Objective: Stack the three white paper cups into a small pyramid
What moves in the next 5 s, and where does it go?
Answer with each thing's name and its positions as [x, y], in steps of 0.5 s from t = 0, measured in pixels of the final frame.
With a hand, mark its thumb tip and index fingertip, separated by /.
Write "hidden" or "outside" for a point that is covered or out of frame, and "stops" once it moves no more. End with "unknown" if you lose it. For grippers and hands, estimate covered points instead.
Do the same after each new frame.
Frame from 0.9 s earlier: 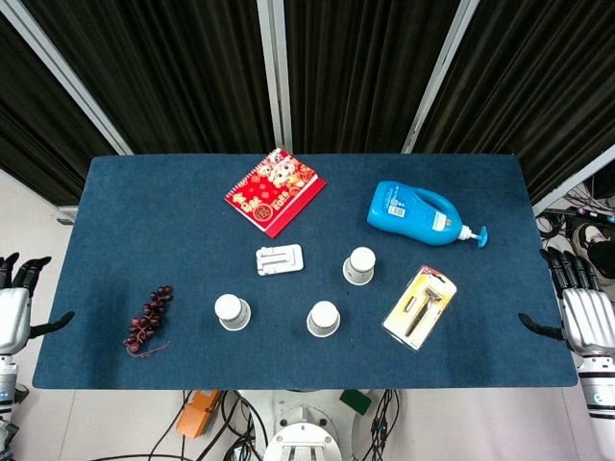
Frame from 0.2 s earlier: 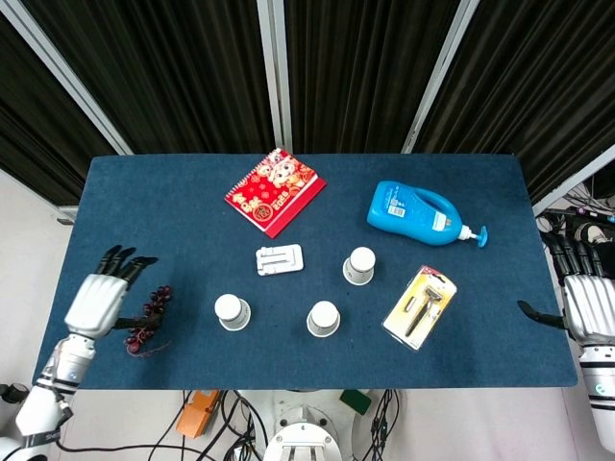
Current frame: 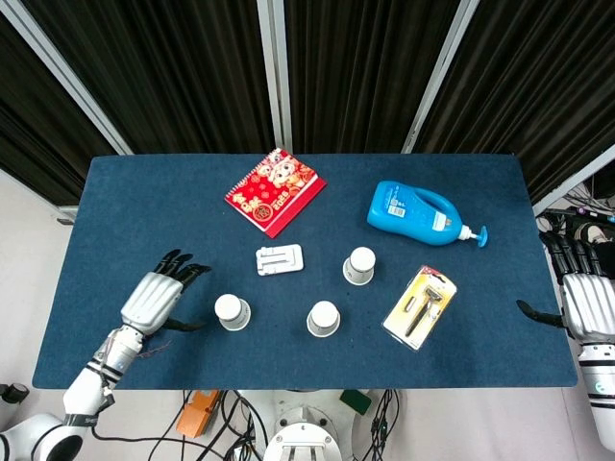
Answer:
white paper cup: [232, 312] [232, 312] [234, 311] [260, 315] [289, 316] stops
white paper cup: [359, 266] [359, 266] [359, 266] [359, 266] [359, 266] [359, 266] [359, 266] [359, 266] [359, 264] [326, 291] [304, 309]
left robot hand: [207, 325]/[211, 268] [219, 328]/[229, 280] [231, 325]/[234, 290] [257, 329]/[261, 294] [287, 329]/[293, 292] [262, 318]/[268, 272] [221, 308]/[221, 258] [177, 300]/[168, 253] [166, 298]/[152, 251] [156, 301]/[140, 254] [152, 303]/[135, 256]
right robot hand: [517, 301]/[539, 232] [514, 302]/[536, 234] [513, 303]/[535, 236] [512, 303]/[533, 236] [518, 307]/[540, 240] [463, 298]/[467, 235] [410, 288]/[398, 234] [372, 276]/[354, 237] [369, 271]/[355, 239] [342, 298]/[320, 268] [316, 315]/[291, 286]

